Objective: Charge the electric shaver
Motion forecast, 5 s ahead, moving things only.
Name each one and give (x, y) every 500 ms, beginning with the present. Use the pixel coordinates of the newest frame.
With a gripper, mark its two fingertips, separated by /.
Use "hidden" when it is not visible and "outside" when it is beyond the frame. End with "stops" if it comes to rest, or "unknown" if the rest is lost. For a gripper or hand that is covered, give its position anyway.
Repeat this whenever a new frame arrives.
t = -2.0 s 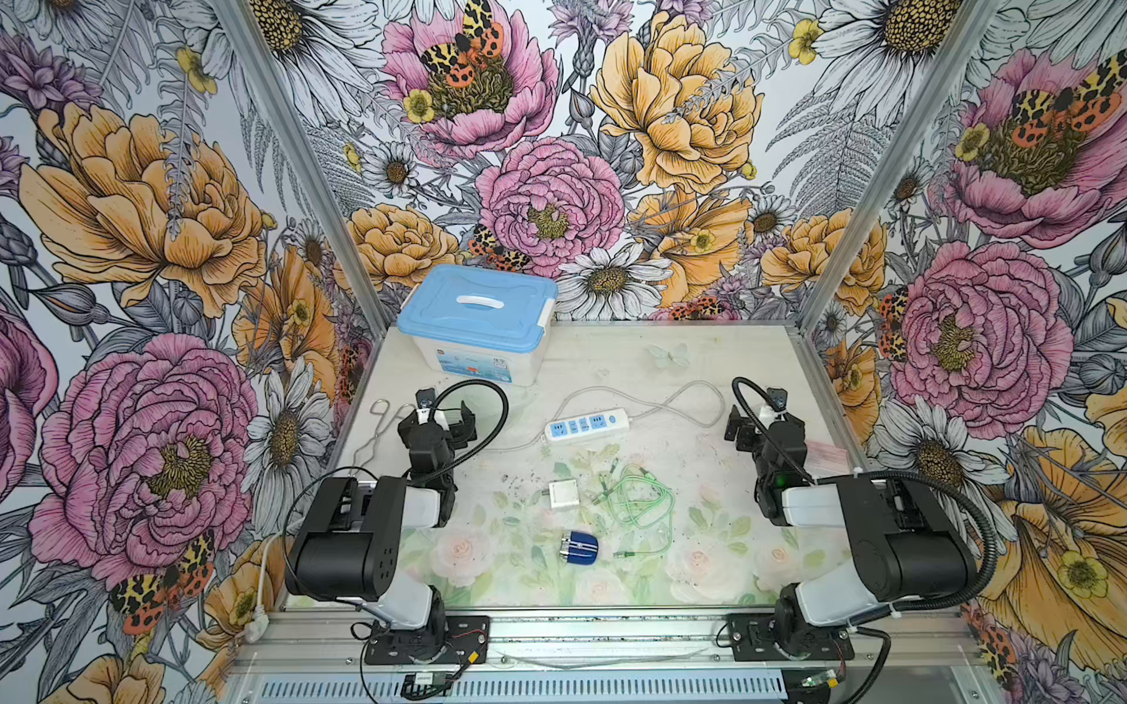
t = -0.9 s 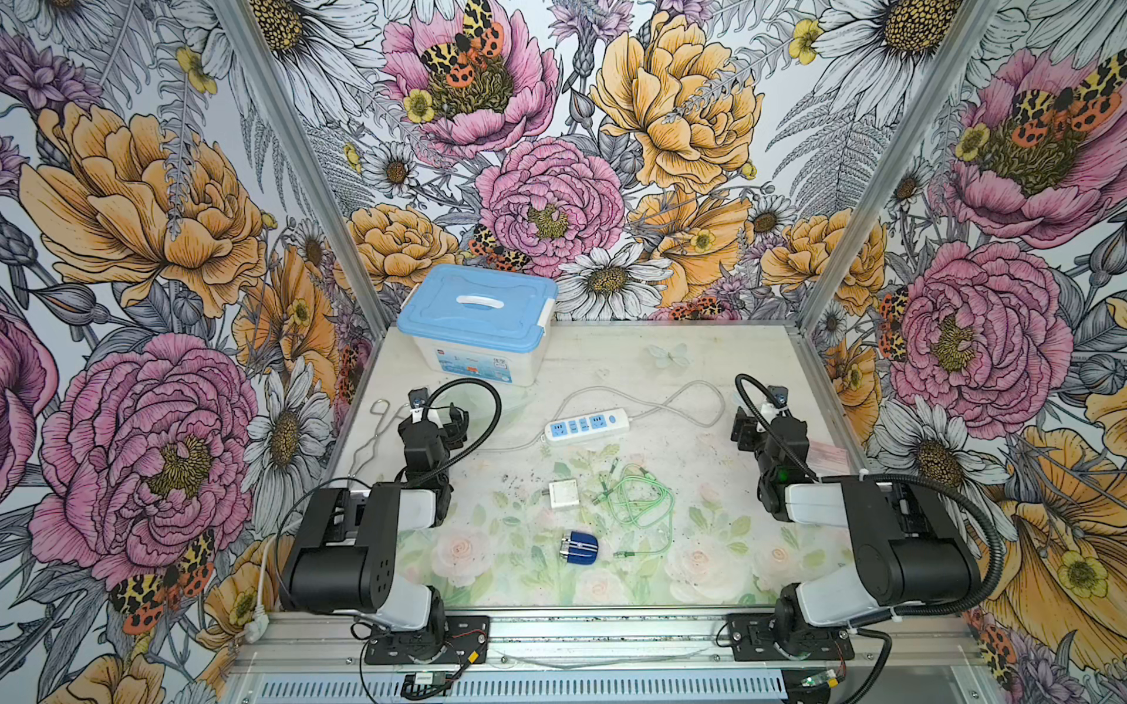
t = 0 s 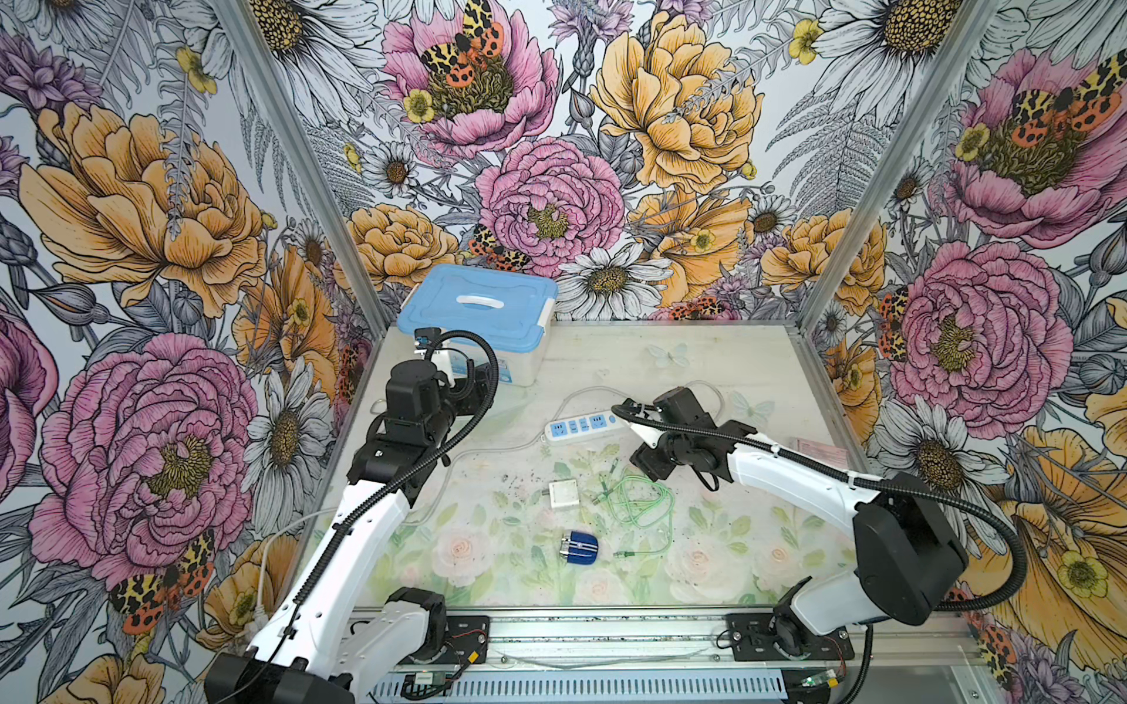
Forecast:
robot's left gripper: (443, 370)/(487, 367) (440, 384)/(483, 381) (441, 384)/(484, 381) (442, 384)/(485, 381) (442, 384)/(484, 381) (470, 386)/(509, 386) (554, 408)/(575, 412) (568, 408)/(582, 413) (572, 409)/(581, 413) (571, 403)/(574, 404) (573, 403)/(573, 403)
robot's right gripper: (632, 461)/(651, 438) (611, 475)/(620, 453) (610, 488)/(616, 468) (609, 500)/(613, 481) (608, 494)/(610, 486) (614, 468)/(615, 467) (598, 426)/(598, 424) (586, 421)/(587, 420) stops

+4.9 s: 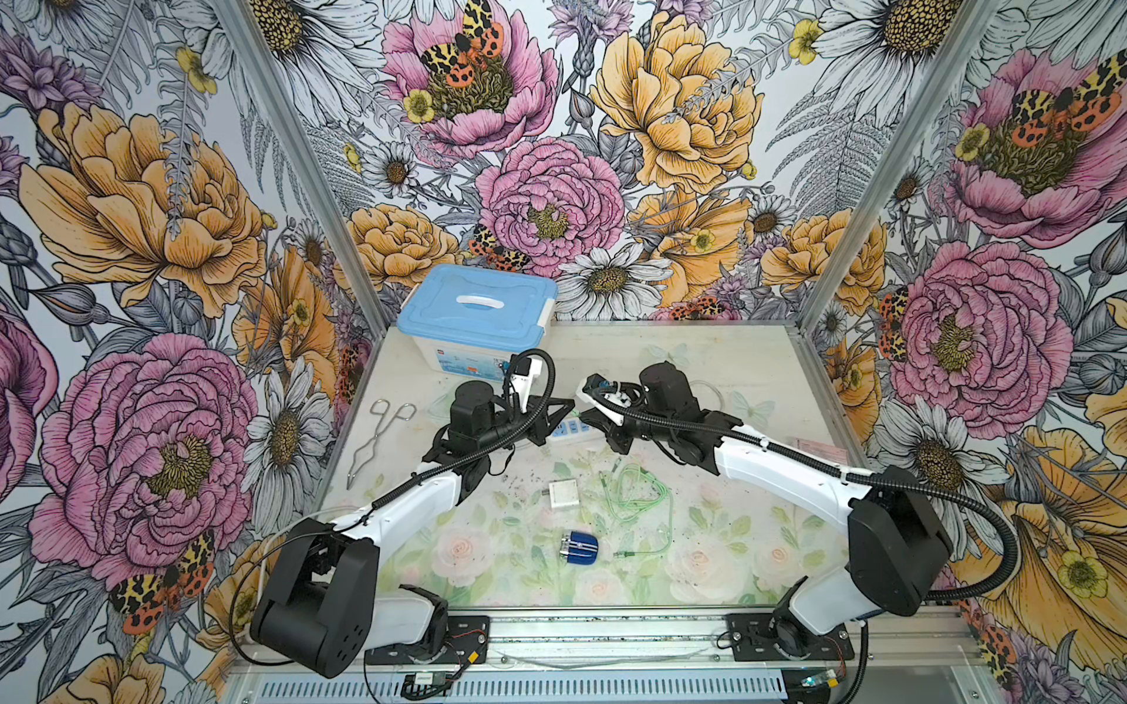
robot's left gripper: (572, 403)/(574, 404) (571, 401)/(572, 401) (569, 406)/(570, 407) (584, 418)/(585, 418) (589, 421)/(590, 421) (588, 419)/(588, 420) (585, 418)/(586, 419) (585, 418)/(586, 419) (585, 418)/(585, 419) (585, 418)/(586, 419) (571, 406)/(583, 415)
robot's right gripper: (582, 418)/(582, 416) (581, 417)/(582, 413) (603, 422)/(609, 409) (597, 429)/(600, 418) (588, 432)/(590, 422) stops

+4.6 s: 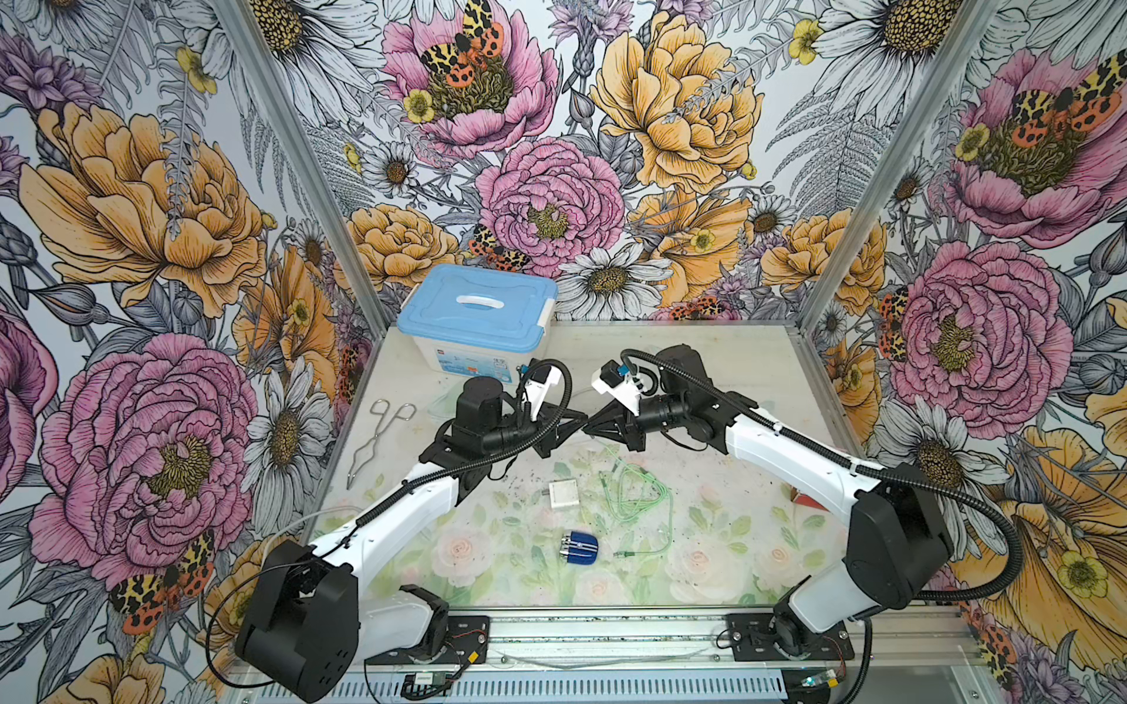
robot's left gripper: (584, 417)/(587, 419) (557, 403)/(574, 413) (543, 444)/(573, 481) (553, 465)/(566, 509) (555, 472)/(565, 514) (559, 483)/(567, 519) (563, 491)/(568, 514) (552, 469)/(560, 496) (564, 471)/(567, 499) (576, 469)/(576, 497) (578, 471)/(577, 499)
robot's right gripper: (585, 429)/(586, 425) (587, 426)/(588, 423) (625, 451)/(627, 448) (634, 446)/(637, 444) (638, 442)/(640, 441) (639, 440)/(641, 439) (641, 441)/(643, 439) (602, 471)/(603, 469) (598, 497)/(599, 495) stops

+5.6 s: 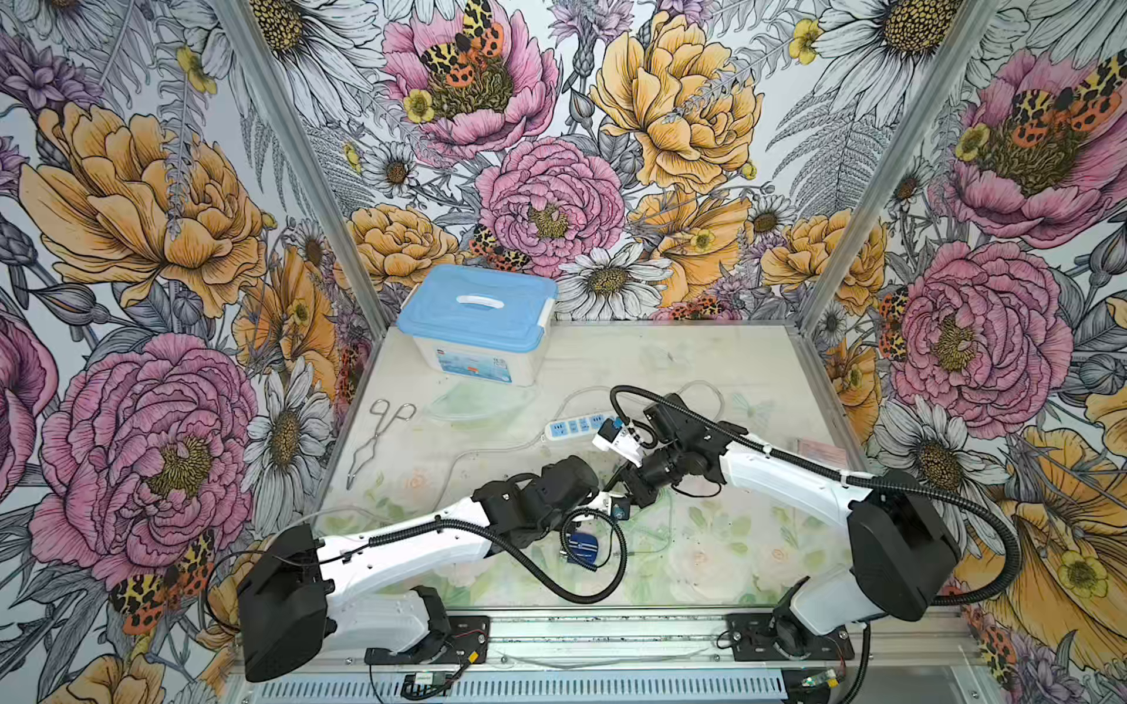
robot's left gripper: (579, 471)/(577, 499) (585, 474)/(578, 501) (586, 475)/(579, 502) (586, 477)/(580, 503) (588, 478)/(583, 505) (593, 492)/(584, 517) (597, 498)/(586, 524) (595, 502)/(582, 526) (592, 499)/(580, 524) (598, 512)/(586, 537) (597, 507)/(588, 534)
robot's right gripper: (600, 502)/(601, 500) (602, 509)/(604, 507) (604, 508)/(605, 506) (605, 507)/(606, 505) (606, 506)/(607, 504) (609, 517)/(610, 515) (613, 525)/(614, 523) stops

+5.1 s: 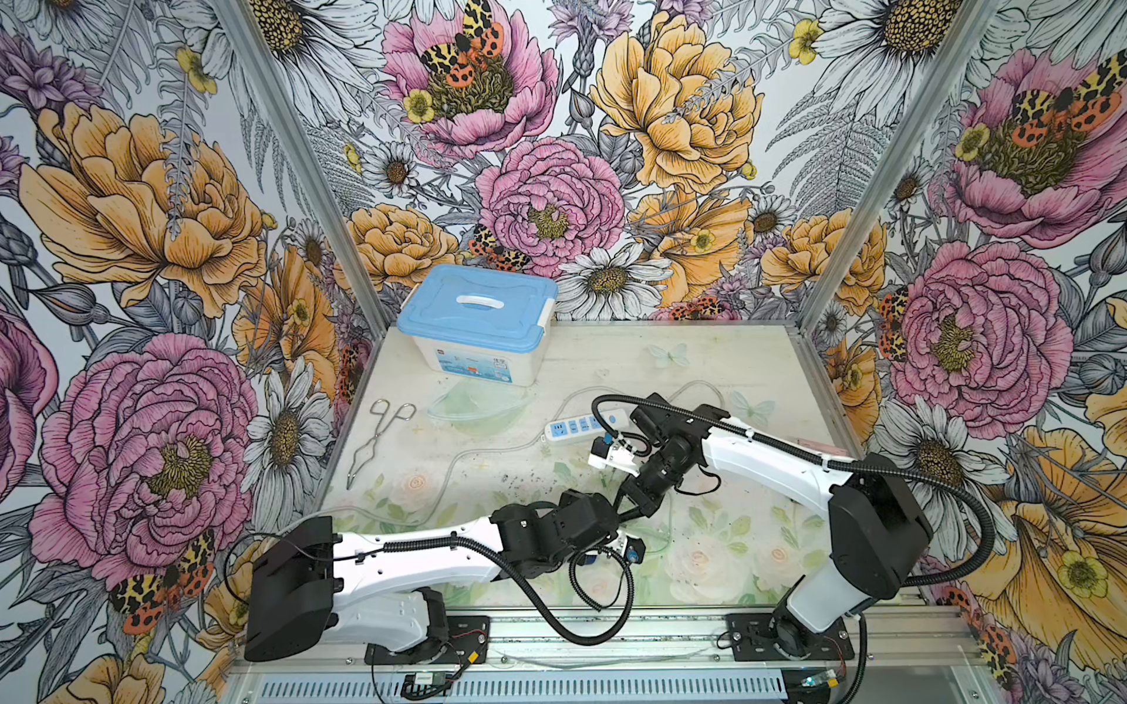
robot's left gripper: (598, 501)/(590, 528) (578, 484)/(583, 512) (572, 430)/(590, 451) (591, 437)/(608, 459) (601, 435)/(618, 458) (592, 422)/(624, 464) (468, 369)/(520, 378) (425, 382)/(477, 375) (423, 384)/(474, 376) stops
robot's right gripper: (613, 518)/(614, 516) (661, 433)/(675, 421) (632, 475)/(648, 459) (607, 455)/(625, 443) (597, 447)/(612, 437) (599, 440)/(608, 436) (599, 413)/(610, 410) (602, 408)/(615, 405) (596, 410)/(609, 407) stops

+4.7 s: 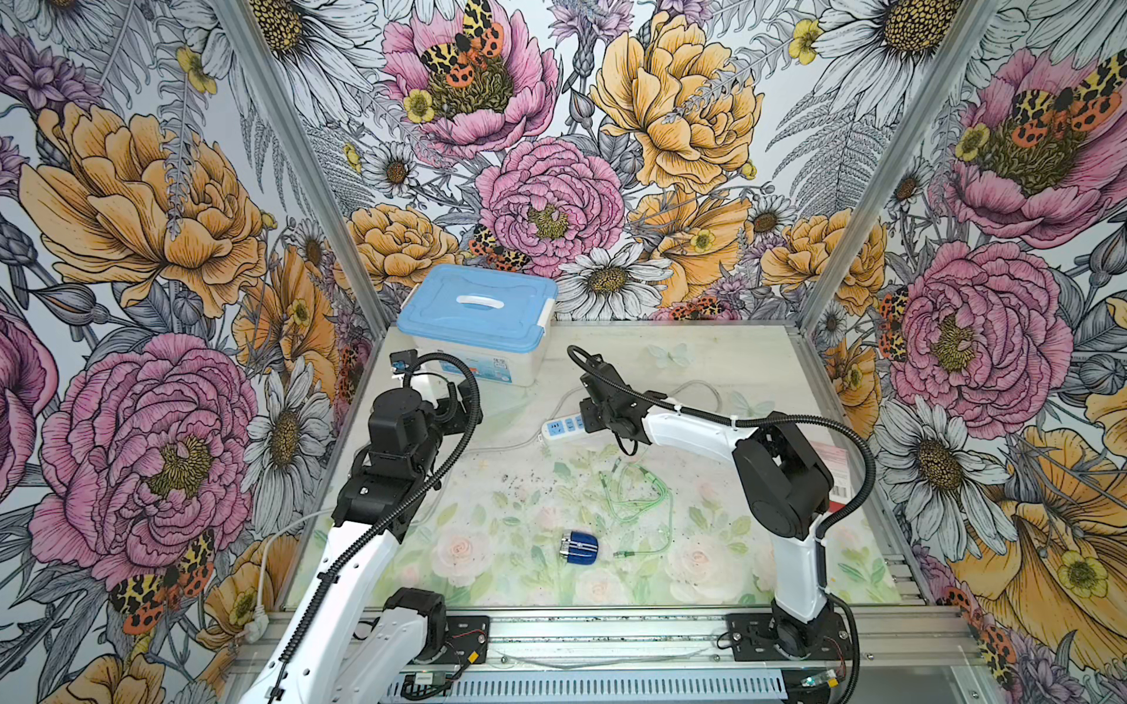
robot's left gripper: (421, 388)/(472, 379) (417, 389)/(470, 381) (417, 391)/(469, 382) (418, 390)/(470, 382) (414, 393)/(468, 386) (417, 397)/(470, 392) (441, 413)/(491, 412) (463, 416)/(510, 421) (478, 409)/(523, 411) stops
robot's right gripper: (590, 408)/(602, 405) (587, 407)/(600, 404) (587, 406)/(600, 404) (587, 407)/(601, 404) (594, 444)/(618, 434) (579, 443)/(597, 437) (572, 481)/(580, 471) (618, 534)/(632, 514) (630, 551)/(645, 533) (633, 559)/(646, 544) (634, 540)/(635, 539)

